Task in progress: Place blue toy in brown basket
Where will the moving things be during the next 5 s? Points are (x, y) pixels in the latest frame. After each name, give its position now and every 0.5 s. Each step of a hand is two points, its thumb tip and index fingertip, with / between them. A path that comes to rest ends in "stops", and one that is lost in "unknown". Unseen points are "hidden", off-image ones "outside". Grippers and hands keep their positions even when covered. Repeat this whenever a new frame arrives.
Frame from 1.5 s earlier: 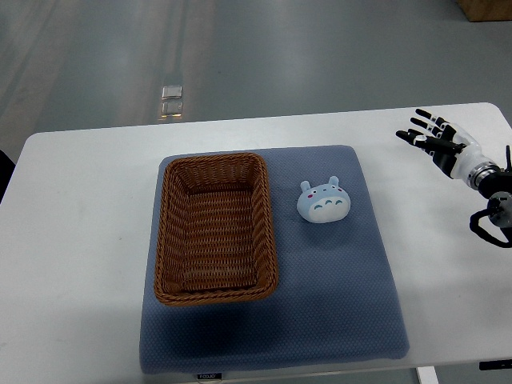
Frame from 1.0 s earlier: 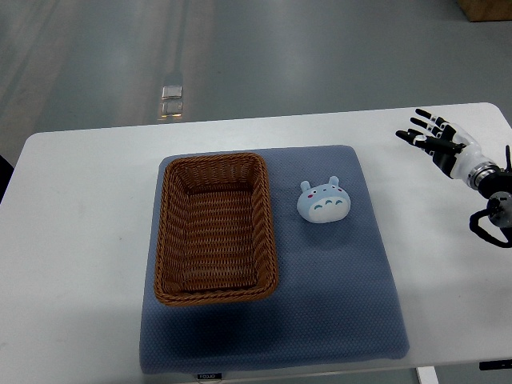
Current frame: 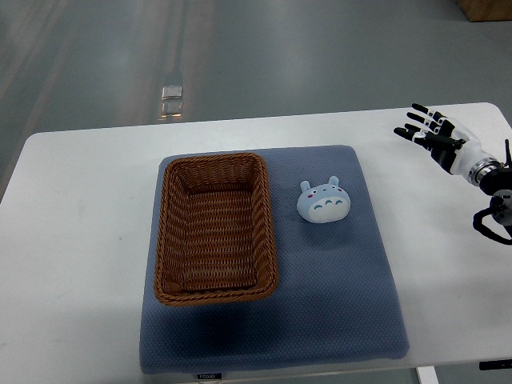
blue plush toy: (324, 202) (324, 202) (324, 202) (324, 202) (324, 202) (323, 202) (326, 199) (273, 145) (220, 162) (212, 198) (212, 201)
five-fingered robot hand: (414, 138)/(394, 130) (391, 132)/(375, 103) (368, 126)/(356, 75) (347, 164)/(322, 119) (326, 201)/(288, 162) (332, 215)/(291, 180) (329, 209)/(306, 182) (279, 153)/(255, 128) (229, 169)/(200, 148) (227, 184)/(182, 152) (256, 118)/(229, 76)

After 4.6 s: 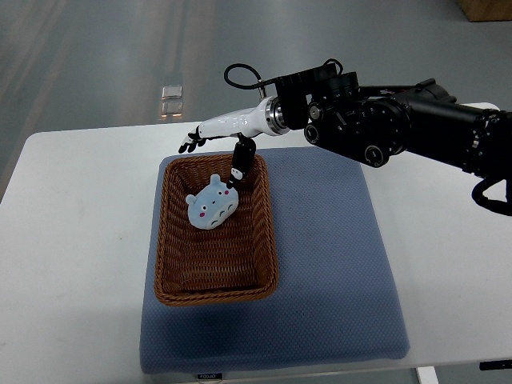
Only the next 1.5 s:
five-fingered robot hand: (229, 186)/(180, 151) (284, 106)/(260, 72) (371, 86)/(354, 76) (374, 120)/(360, 106)

